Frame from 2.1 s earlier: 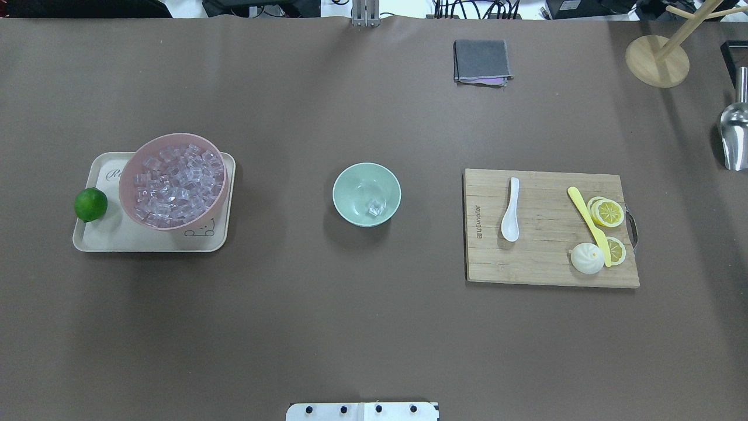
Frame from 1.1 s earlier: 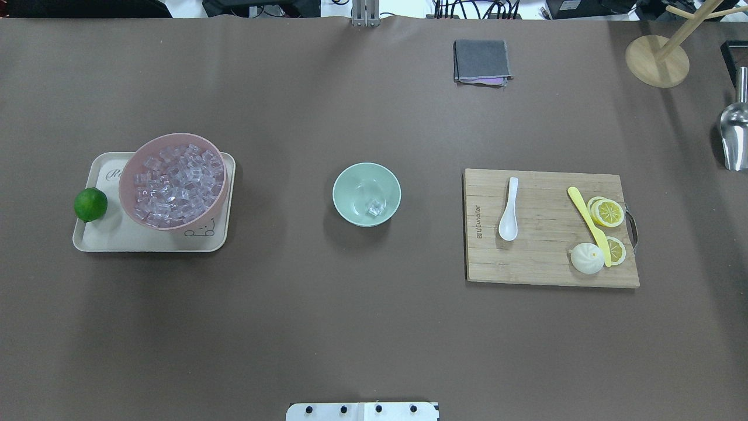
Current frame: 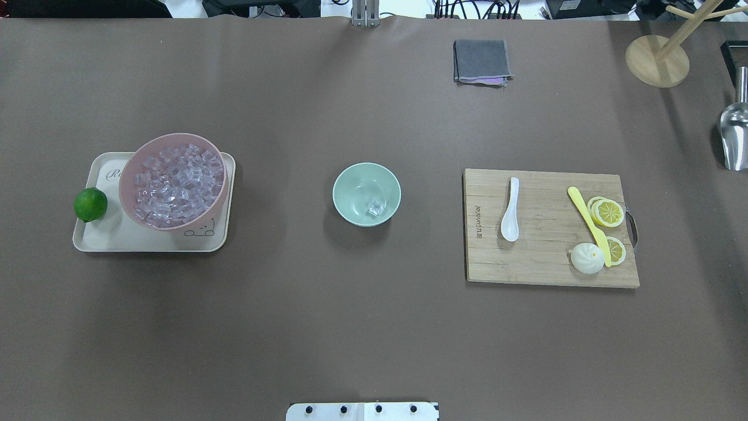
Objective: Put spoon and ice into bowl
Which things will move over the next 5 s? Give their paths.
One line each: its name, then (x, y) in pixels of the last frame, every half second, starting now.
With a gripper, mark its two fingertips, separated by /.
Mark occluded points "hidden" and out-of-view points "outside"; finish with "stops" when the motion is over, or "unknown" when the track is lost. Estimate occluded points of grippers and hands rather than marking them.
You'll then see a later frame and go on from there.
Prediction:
robot's left gripper: outside outside/(11, 108) (65, 121)/(109, 123) (132, 151)/(173, 153) (150, 170)/(187, 174) (156, 175)/(191, 180) (154, 166)/(188, 176) (159, 175)/(193, 188) (158, 180)/(195, 194) stops
robot's right gripper: outside outside outside (703, 135)/(744, 141) (663, 138)/(705, 143) (654, 141)/(696, 146) (646, 145)/(688, 149) (636, 147)/(678, 149) (624, 149)/(665, 151) (616, 153)/(657, 154) (597, 155)/(638, 154)

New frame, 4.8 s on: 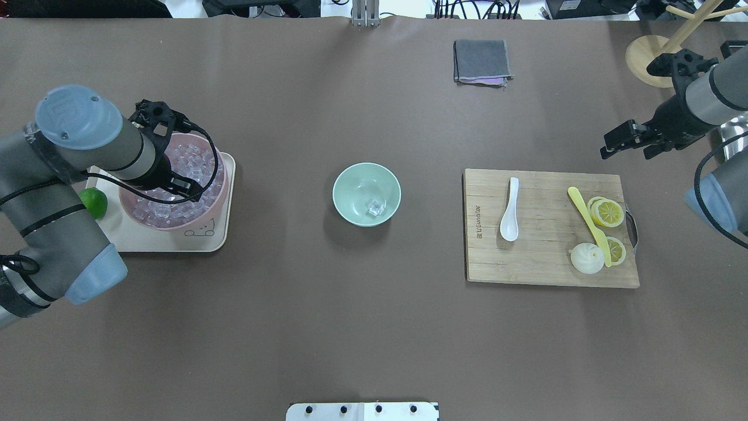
white spoon: (511, 212) (511, 212) (511, 212) (511, 212) (511, 212) (511, 212) (510, 211) (508, 210) (506, 209) (499, 203) (471, 178)
clear ice cube: (194, 194) (193, 196) (193, 198) (199, 195) (203, 191) (206, 187) (219, 184) (261, 185) (303, 185) (342, 186) (364, 188)
robot's left gripper: (158, 182)/(193, 196) (160, 188)/(192, 200) (171, 194)/(190, 201) (176, 193)/(195, 200) (182, 187)/(201, 195) (183, 183)/(202, 190) (192, 177)/(212, 183) (227, 169)/(247, 174) (274, 181)/(295, 185) (321, 188)/(341, 191) (340, 189)/(361, 192)
robot's right gripper: (604, 155)/(644, 155) (589, 153)/(629, 152) (582, 151)/(622, 151) (563, 153)/(603, 154) (531, 167)/(572, 170) (507, 185)/(546, 191) (498, 191)/(535, 196) (500, 194)/(525, 198) (505, 196)/(512, 197) (497, 184)/(505, 185) (468, 155)/(476, 157)

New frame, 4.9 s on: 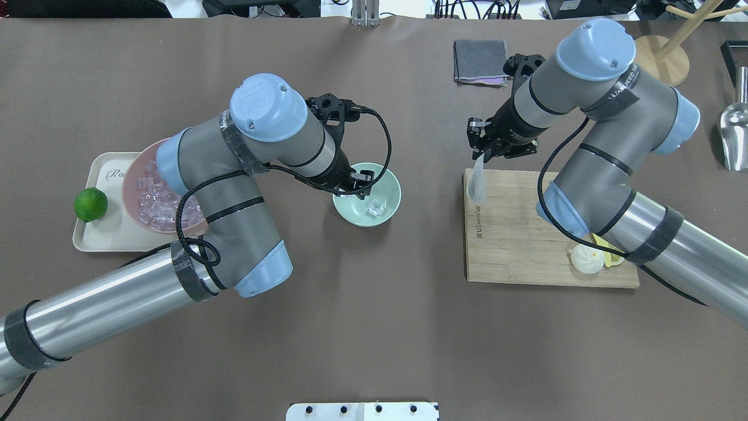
white spoon: (477, 179) (426, 171) (386, 178) (377, 188) (370, 196) stops
robot's left gripper: (339, 190)/(360, 193) (313, 169)/(355, 175) (238, 152)/(278, 159) (201, 143)/(239, 150) (183, 137)/(221, 142) (130, 126)/(168, 134) (20, 117)/(61, 130) outside outside outside outside
robot's right gripper: (473, 157)/(481, 160) (428, 151)/(435, 154) (395, 159)/(401, 163) (382, 173)/(390, 179) (378, 163)/(406, 180) (486, 136)/(527, 150) (640, 124)/(683, 127) outside outside outside outside

